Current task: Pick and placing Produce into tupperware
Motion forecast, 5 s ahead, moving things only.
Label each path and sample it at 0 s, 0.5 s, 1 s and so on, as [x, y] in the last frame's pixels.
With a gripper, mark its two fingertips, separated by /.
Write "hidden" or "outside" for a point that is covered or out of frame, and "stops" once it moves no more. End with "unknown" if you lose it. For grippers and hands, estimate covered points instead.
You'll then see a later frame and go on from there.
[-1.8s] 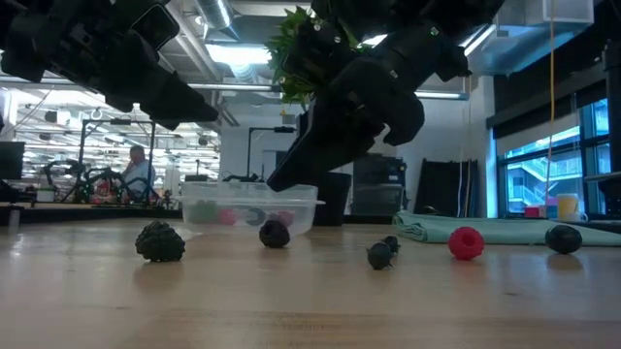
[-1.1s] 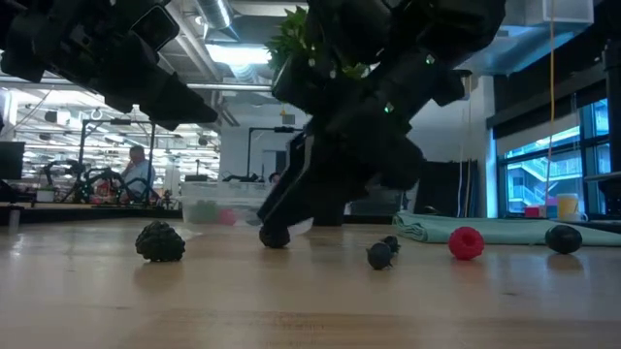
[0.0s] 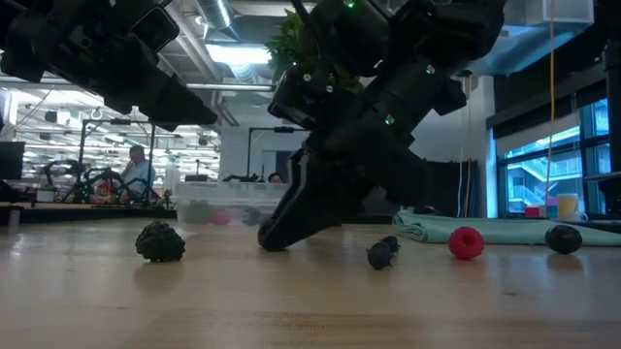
dark blackberry: [273, 234] [272, 199] [277, 183] [279, 171] [280, 162] [280, 154] [277, 153] [273, 158] [276, 196] [272, 209] [270, 215]
robot's left gripper: [215, 118]/[202, 107] [215, 118]/[201, 107] [200, 112]/[181, 99] [200, 112]/[180, 99] [200, 112]/[181, 99] [190, 146]/[177, 138] [174, 102]/[156, 92] [162, 54]/[143, 41] [158, 61]/[139, 50] stops
robot's right gripper: [267, 253]/[264, 247] [268, 212]/[264, 208] [272, 181]/[271, 179] [284, 186]/[282, 184] [274, 161]/[275, 160] [277, 162]/[278, 161] [274, 160]/[275, 160] [267, 171]/[269, 171] [272, 200]/[273, 199] [267, 198]/[269, 197] [264, 197]/[266, 195]

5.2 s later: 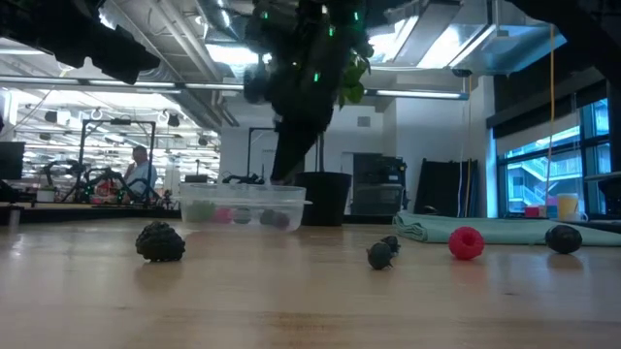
small blueberry: [389, 245] [389, 245] [389, 245] [389, 245] [389, 245] [389, 245] [389, 245] [389, 245] [388, 245] [384, 245] [299, 159]
robot's right gripper: [275, 180]/[276, 180] [305, 133]/[302, 138] [339, 122]/[332, 126] [384, 153]/[375, 155] [398, 211]/[387, 209] [377, 190]/[366, 191] [384, 228]/[372, 224] [382, 236]/[372, 230] [389, 267]/[380, 259] [386, 263]/[382, 260] [287, 160]/[287, 159]

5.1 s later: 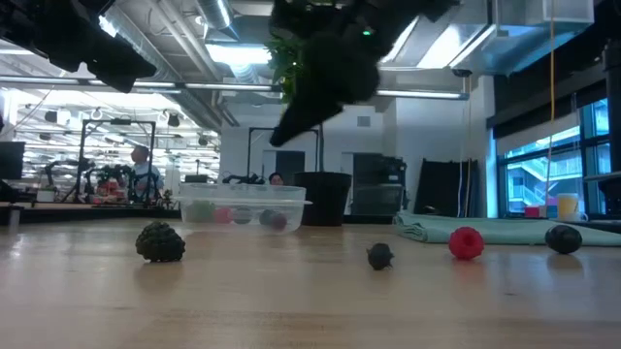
small blueberry: [278, 138] [257, 150] [247, 183] [245, 202] [243, 210] [240, 215] stops
small blueberry: [379, 256] [379, 256] [379, 256] [379, 256] [379, 256] [379, 256] [379, 256] [379, 256] [379, 256] [381, 257] [331, 214]
robot's right gripper: [273, 145]/[274, 144] [243, 137]/[245, 137] [247, 184]/[249, 184] [249, 197]/[252, 196] [249, 198]/[253, 196] [265, 181]/[268, 180] [316, 140]/[310, 145] [377, 162]/[356, 166] [390, 269]/[369, 255] [390, 279]/[377, 270] [386, 276]/[378, 270]

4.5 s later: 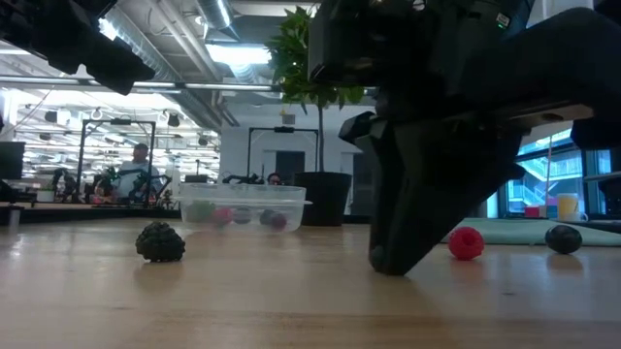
small blueberry: [381, 257] [331, 214] [281, 170] [257, 167] [251, 191] [248, 201] [247, 211] [245, 217] stops
robot's right gripper: [390, 279]/[377, 270] [386, 276]/[378, 270] [306, 199]/[302, 196] [241, 153]/[242, 151] [246, 201]/[247, 199] [246, 203]/[247, 199] [245, 202]/[246, 198] [254, 200]/[256, 193] [335, 133]/[331, 135] [469, 198]/[441, 191] [484, 253]/[452, 239]

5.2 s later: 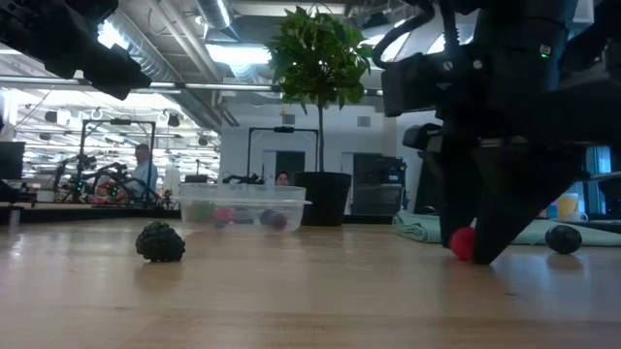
red raspberry: [467, 243] [470, 243] [416, 217] [287, 114] [244, 115] [248, 162] [252, 179] [256, 196] [269, 205] [281, 214] [286, 218]
robot's right gripper: [481, 269]/[450, 253] [475, 272]/[454, 261] [423, 238]/[410, 231] [267, 98]/[266, 100] [240, 115]/[244, 115] [239, 176]/[244, 174] [253, 195]/[257, 193] [253, 196]/[258, 194] [253, 195]/[258, 193] [259, 192]/[266, 188] [357, 140]/[357, 144]

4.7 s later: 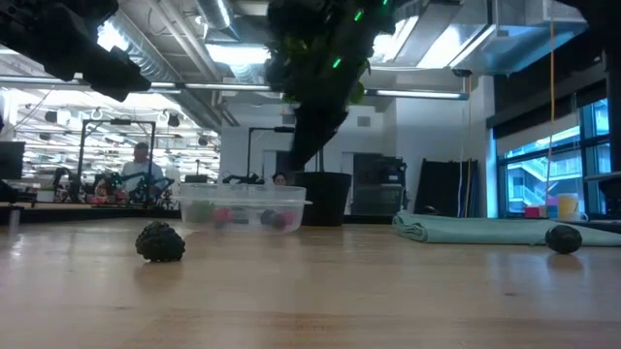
dark oval grape: [563, 238] [563, 238] [563, 238] [563, 238] [563, 238] [563, 238] [563, 238] [562, 238] [521, 217] [421, 164] [320, 111]
robot's right gripper: [289, 168]/[294, 168] [419, 147]/[413, 148] [546, 180]/[530, 176] [568, 208]/[582, 205] [546, 215]/[563, 216] [563, 252]/[580, 247] [565, 258]/[581, 251] [557, 257]/[572, 251] [558, 255]/[568, 251] [432, 194]/[440, 199] [279, 77]/[287, 86]

